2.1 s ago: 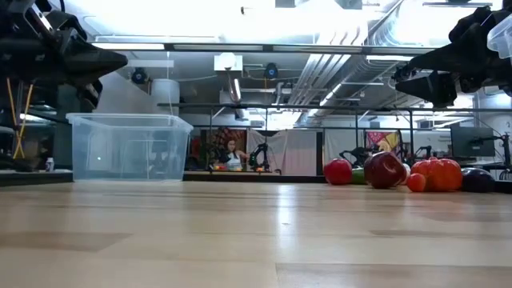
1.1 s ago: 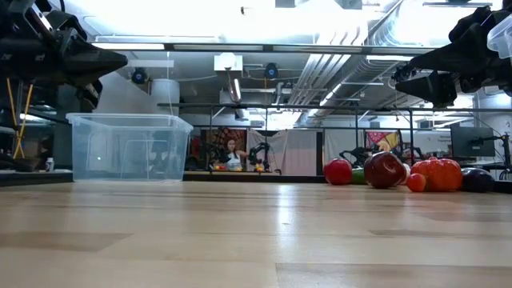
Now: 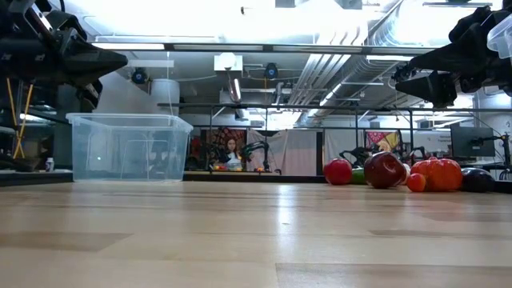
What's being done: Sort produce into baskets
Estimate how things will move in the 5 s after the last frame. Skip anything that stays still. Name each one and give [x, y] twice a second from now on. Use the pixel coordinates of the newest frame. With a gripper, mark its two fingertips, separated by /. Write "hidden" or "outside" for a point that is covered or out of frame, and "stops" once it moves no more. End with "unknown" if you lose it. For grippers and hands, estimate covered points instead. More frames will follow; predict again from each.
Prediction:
robot's left gripper: [126, 63]/[126, 63] [126, 63]/[126, 63] [126, 63]/[126, 63] [126, 63]/[126, 63] [126, 63]/[126, 63] [127, 60]/[127, 60] [124, 40]/[124, 40] outside outside [69, 15]/outside [28, 57]/outside

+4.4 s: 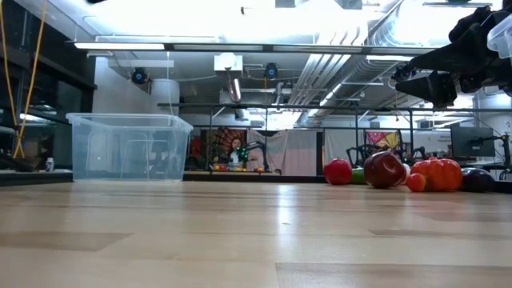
yellow lemon: hidden hidden hidden hidden hidden [1, 175] [21, 156] [53, 123] [144, 52] [154, 102] [161, 156]
robot's left gripper: [80, 1]/outside [30, 43]/outside [24, 109]/outside [4, 113]/outside [7, 158]/outside [8, 176]/outside [8, 188]/outside [67, 152]/[27, 149] [188, 26]/[191, 23] [159, 79]/[169, 80] [161, 77]/[178, 71]

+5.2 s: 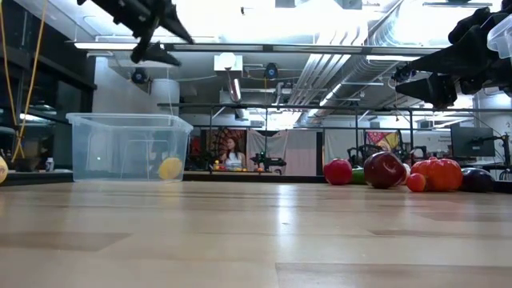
dark red apple: [384, 170] [384, 170] [384, 170] [384, 170] [384, 170] [384, 170] [384, 170] [384, 170] [384, 170] [380, 170] [375, 164]
robot's left gripper: [182, 64]/[194, 44] [217, 6]/outside outside outside outside outside outside stops
robot's right gripper: [409, 69]/[395, 90] [409, 70]/[395, 91] outside/[403, 33] [375, 74]/[396, 100] [360, 107]/[390, 124] [360, 131]/[389, 135] [370, 146]/[397, 142] [365, 151]/[392, 148] [365, 168]/[397, 164] [371, 186]/[402, 179] [370, 178]/[396, 173]

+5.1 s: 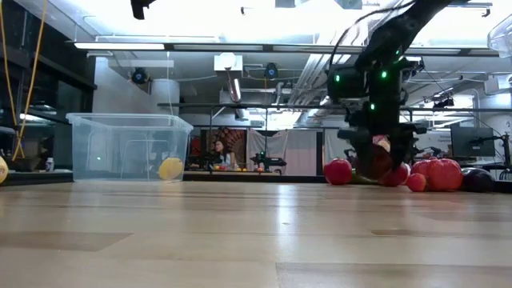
dark red apple: [374, 162] [302, 103] [218, 74] [179, 86] [167, 96] [162, 114] [154, 141] [147, 157] [142, 164] stops
robot's right gripper: [367, 174]/[392, 169] [276, 75]/[291, 98] [197, 65]/[210, 88] [160, 81]/[174, 103] [154, 95]/[170, 113] [158, 98]/[175, 114] [154, 96]/[174, 115] [164, 86]/[185, 104] [215, 71]/[232, 83] [271, 58]/[280, 70] [329, 58]/[339, 76]

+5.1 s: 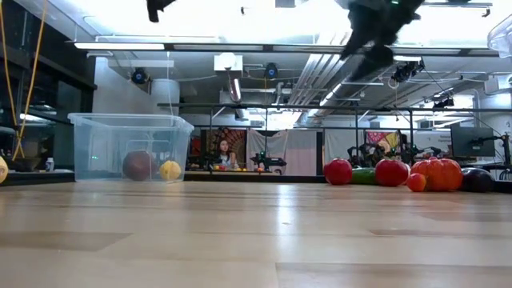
robot's left gripper: outside [148, 68]/[157, 39] [9, 75]/outside outside outside outside [211, 6]/outside outside outside outside outside
robot's right gripper: [343, 63]/[354, 82] [356, 72]/[369, 91] [356, 75]/[371, 93] [356, 74]/[371, 94] [356, 73]/[372, 94] [355, 61]/[369, 86] outside/[365, 14] outside/[368, 1] outside/[370, 5] outside/[369, 4] outside/[367, 6]

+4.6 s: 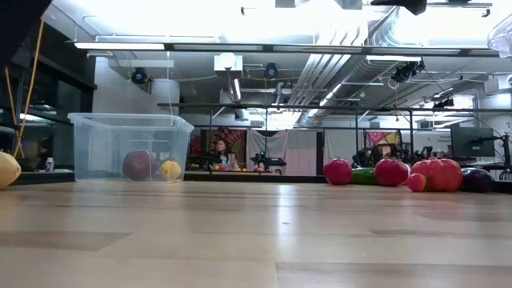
robot's left gripper: outside outside [149, 32]/outside [94, 48]/[73, 22] [130, 90]/[119, 90] [135, 99]/[135, 92] [137, 98]/[141, 91] [137, 98]/[141, 91] [136, 98]/[140, 91] stops
robot's right gripper: outside/[369, 4] outside/[363, 10] outside/[325, 41] [321, 53]/[336, 83] [415, 120]/[454, 113] [402, 132]/[439, 126] [390, 130]/[417, 125] [400, 136]/[429, 128] [425, 158]/[460, 148] [407, 158]/[445, 155] [415, 168]/[453, 161]

